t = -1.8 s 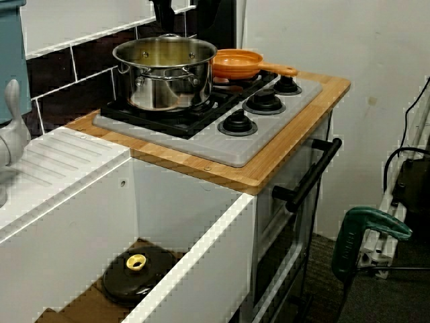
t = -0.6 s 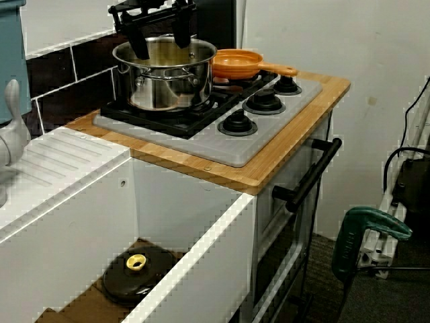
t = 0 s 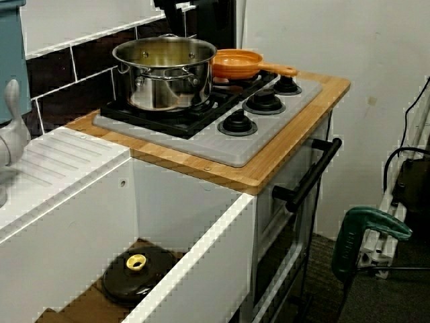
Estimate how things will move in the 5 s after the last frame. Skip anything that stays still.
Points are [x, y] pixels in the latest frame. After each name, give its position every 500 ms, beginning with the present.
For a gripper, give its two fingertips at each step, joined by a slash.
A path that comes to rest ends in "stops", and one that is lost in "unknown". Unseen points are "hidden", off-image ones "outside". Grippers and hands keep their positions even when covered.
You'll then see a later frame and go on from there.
black robot gripper: [179, 35]/[222, 29] [170, 30]/[213, 27] [162, 24]/[204, 25] [154, 19]/[197, 22] [149, 13]/[192, 14] [144, 6]/[188, 7] [141, 7]/[185, 7] [139, 17]/[185, 19] [138, 28]/[185, 31] [139, 39]/[185, 42] [141, 49]/[186, 52]

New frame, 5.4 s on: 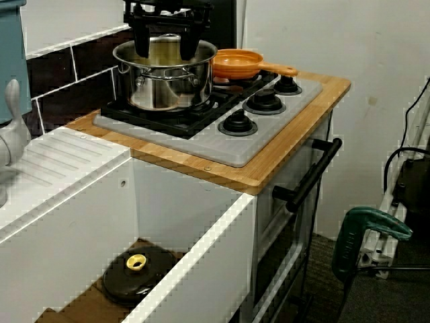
steel pot: [165, 74] [165, 74] [158, 74] [150, 73] [149, 73] [150, 73] [154, 74] stops
yellow toy corn: hidden hidden hidden hidden hidden hidden hidden [160, 79] [156, 79] [151, 80] [148, 81]
black robot gripper: [142, 57]/[187, 60] [150, 74]/[192, 77] [143, 77]/[186, 79] [136, 76]/[179, 78] [136, 74]/[181, 72] [139, 74]/[184, 72] [143, 77]/[187, 76] [146, 80]/[190, 80] [151, 74]/[183, 73] [156, 65]/[174, 64] [154, 59]/[168, 57]

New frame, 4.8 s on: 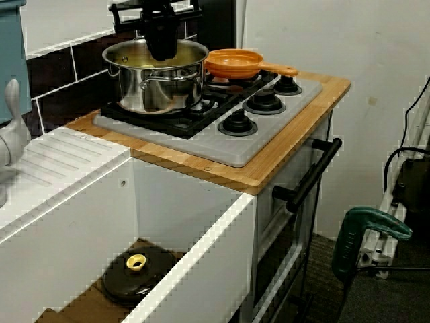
black robot gripper: [159, 60]/[168, 59] [148, 57]/[169, 53] [140, 56]/[170, 53] [134, 61]/[170, 59] [129, 65]/[169, 65] [125, 69]/[169, 70] [123, 74]/[166, 75] [121, 78]/[164, 79] [120, 82]/[161, 84] [126, 84]/[162, 85] [138, 78]/[173, 75]

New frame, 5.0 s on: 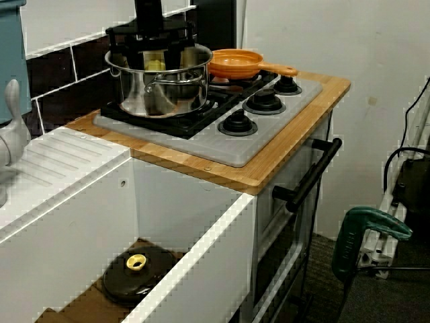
yellow toy corn: [155, 77] [165, 56] [175, 35] [185, 15] [206, 15] [230, 19] [243, 28] [242, 42] [241, 56] stops
black robot gripper: [138, 78]/[173, 75] [148, 56]/[182, 54] [158, 33]/[191, 33] [169, 11]/[200, 12] [190, 11]/[221, 12] [214, 17]/[244, 17] [228, 26]/[258, 25] [226, 41]/[258, 40] [224, 56]/[257, 55] [221, 47]/[258, 47] [212, 37]/[251, 37]

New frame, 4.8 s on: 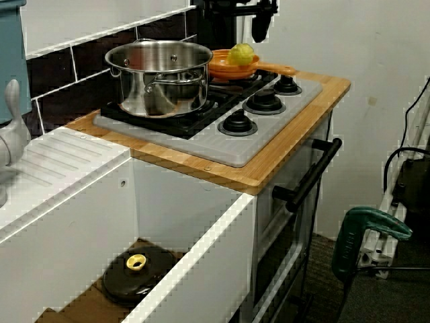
steel pot: [160, 78] [160, 78] [160, 78] [160, 78] [160, 78] [160, 78] [160, 78] [161, 78] [167, 80] [171, 82] [171, 83]
red chili pepper: hidden hidden hidden hidden hidden hidden hidden hidden hidden [169, 84] [167, 69]
black robot gripper: [220, 42]/[258, 42] [200, 29]/[241, 28] [181, 17]/[223, 14] [159, 14]/[202, 11] [144, 25]/[187, 23] [143, 49]/[185, 48] [145, 67]/[186, 67] [149, 82]/[187, 84] [150, 92]/[187, 94] [154, 87]/[186, 86] [152, 70]/[182, 67]

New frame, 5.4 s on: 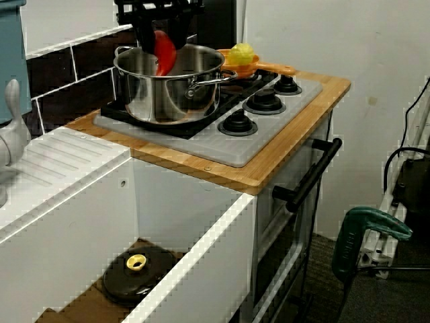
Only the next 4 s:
yellow toy corn: [241, 56] [241, 56] [241, 56] [241, 56] [241, 56] [243, 56] [246, 57] [251, 58] [256, 60]
red chili pepper: [165, 53] [174, 37] [184, 31] [195, 27] [214, 25] [223, 35] [229, 42] [230, 47] [232, 53]
orange frying pan: [239, 65] [239, 65] [239, 65] [239, 65] [239, 65] [240, 65] [243, 66] [248, 68] [252, 70]
black robot gripper: [149, 53]/[179, 49] [159, 35]/[187, 32] [169, 29]/[197, 27] [182, 25]/[209, 23] [202, 23]/[228, 23] [211, 33]/[238, 33] [217, 41]/[244, 41] [217, 46]/[245, 47] [216, 52]/[246, 53]

